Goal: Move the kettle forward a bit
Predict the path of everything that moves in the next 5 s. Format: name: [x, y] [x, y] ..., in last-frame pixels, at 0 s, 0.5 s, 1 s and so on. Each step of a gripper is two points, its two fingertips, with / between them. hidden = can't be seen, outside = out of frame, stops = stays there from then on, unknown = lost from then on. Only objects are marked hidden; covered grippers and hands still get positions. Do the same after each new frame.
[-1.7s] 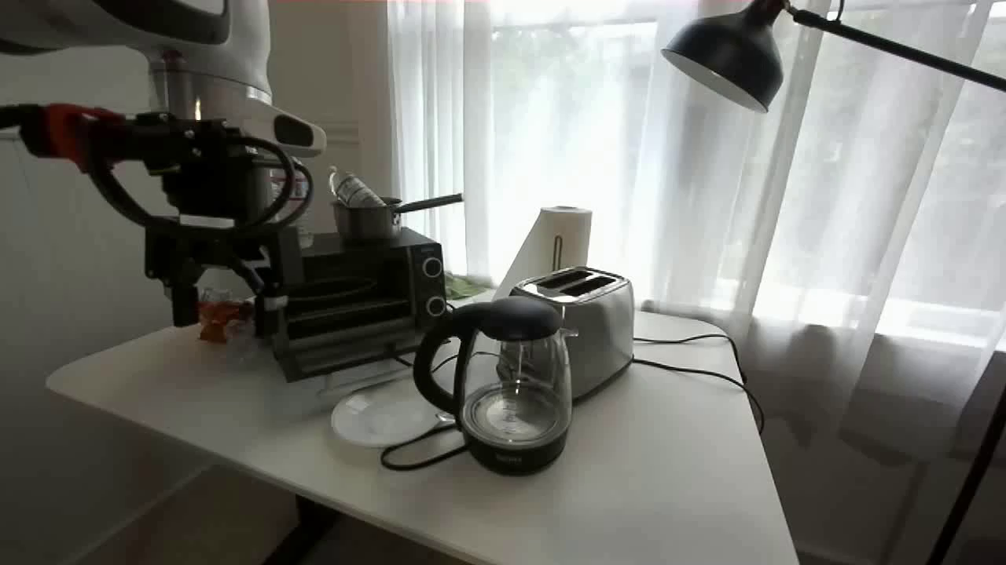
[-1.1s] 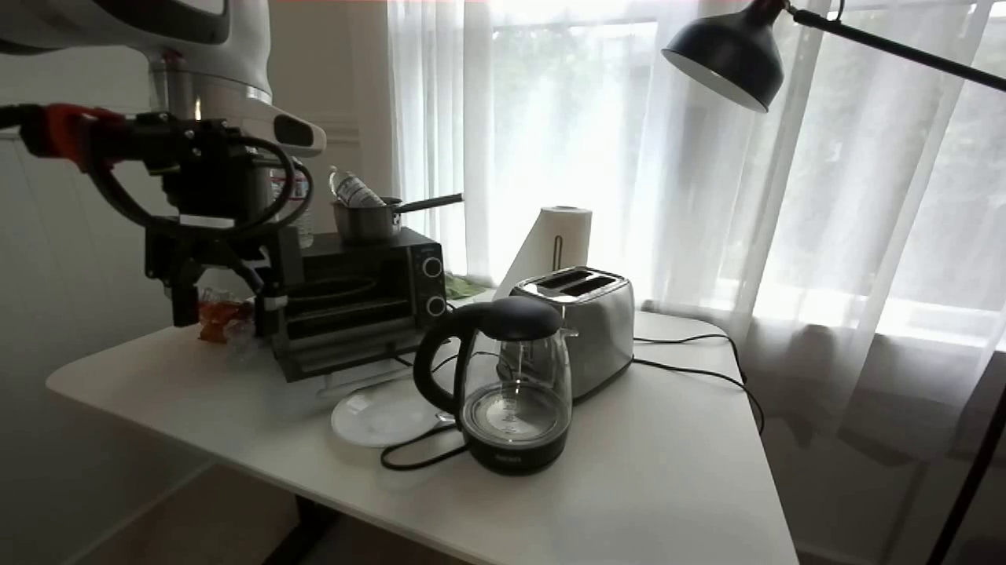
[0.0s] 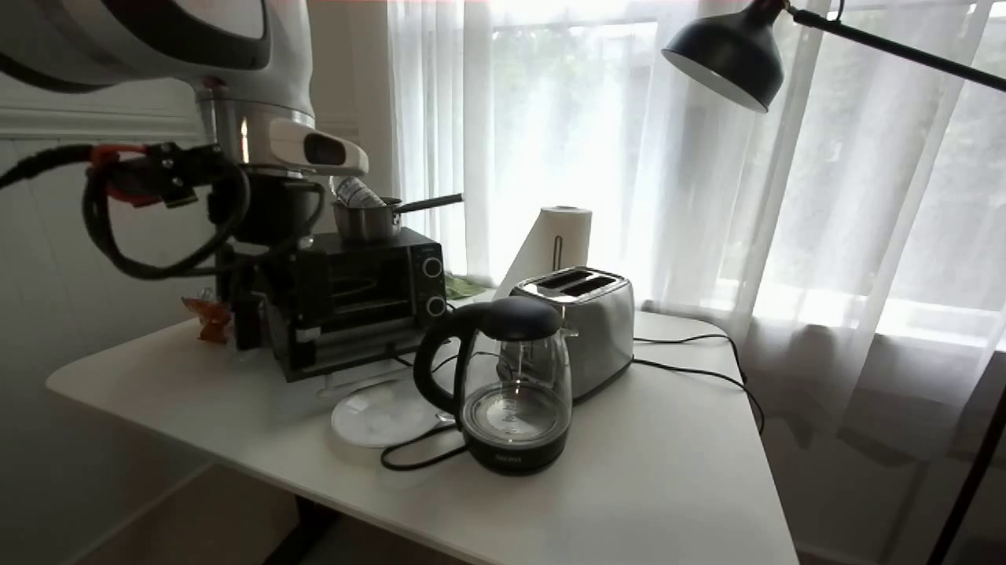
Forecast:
gripper: [303, 365]/[254, 349] [389, 395]/[349, 369] [440, 436]/[405, 404] [448, 471]/[415, 435] [460, 486]/[425, 449] [461, 483]/[427, 447] [472, 467]/[439, 431] [481, 469]/[449, 433] [478, 480]/[450, 441] [477, 479]/[455, 437] [483, 472]/[462, 431]

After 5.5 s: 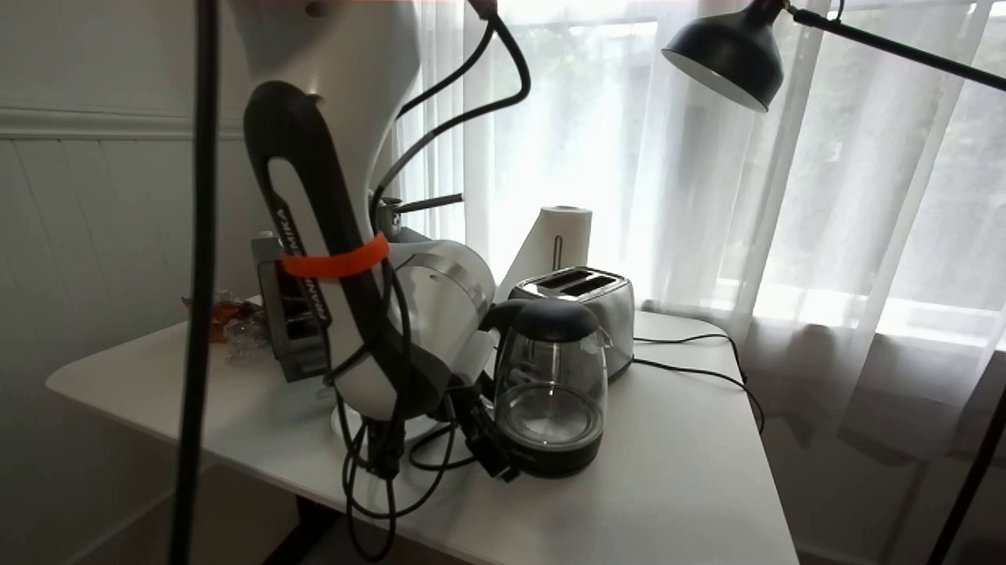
glass electric kettle: [541, 388] [570, 391] [594, 391] [617, 392] [640, 392] [646, 390] stops
gripper: [509, 474]/[490, 433] [543, 476]/[518, 436] [581, 481]/[543, 441] [627, 487]/[579, 449] [634, 489]/[583, 452] [648, 476]/[595, 443] [651, 490]/[598, 454] [639, 502]/[588, 464] [611, 516]/[564, 477] [566, 509]/[531, 472] [520, 437]/[498, 409]

